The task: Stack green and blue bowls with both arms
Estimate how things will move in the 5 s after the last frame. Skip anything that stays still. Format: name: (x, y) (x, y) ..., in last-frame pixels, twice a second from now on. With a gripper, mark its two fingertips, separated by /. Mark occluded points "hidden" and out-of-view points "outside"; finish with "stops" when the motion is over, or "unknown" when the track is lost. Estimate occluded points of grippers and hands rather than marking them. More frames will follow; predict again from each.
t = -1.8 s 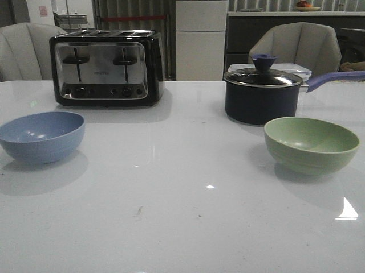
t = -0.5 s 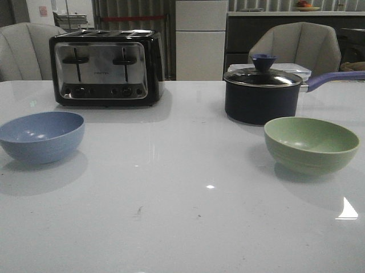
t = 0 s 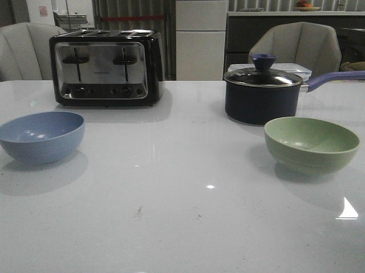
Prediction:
green bowl: (311, 146) (311, 146) (311, 146) (312, 146) (311, 145) (293, 146) (234, 164) (185, 180) stops
robot's right gripper: outside outside outside (362, 111)/outside (320, 149)/(354, 148) (327, 146)/(340, 146) (278, 129)/(289, 128) (212, 178)/(225, 176) (218, 139)/(243, 134) (305, 115)/(330, 107) (350, 115)/outside

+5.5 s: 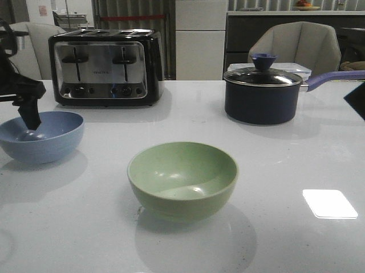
green bowl: (183, 181) (183, 181) (183, 181) (183, 181) (186, 177) (190, 180) stops
blue bowl: (41, 138) (41, 134) (78, 82) (147, 91) (184, 151) (191, 164) stops
robot's left gripper: outside/(30, 130) (10, 136)/(19, 136) (27, 67)/(34, 68) (125, 74)/(132, 74) (152, 145)/(158, 146) (147, 144)/(173, 147) (100, 40)/(129, 41) outside outside outside outside
robot's right gripper: (351, 116)/outside (351, 116)/outside (351, 116)/outside (351, 116)/outside (351, 116)/outside (351, 116)/outside (351, 115)/outside outside outside outside outside

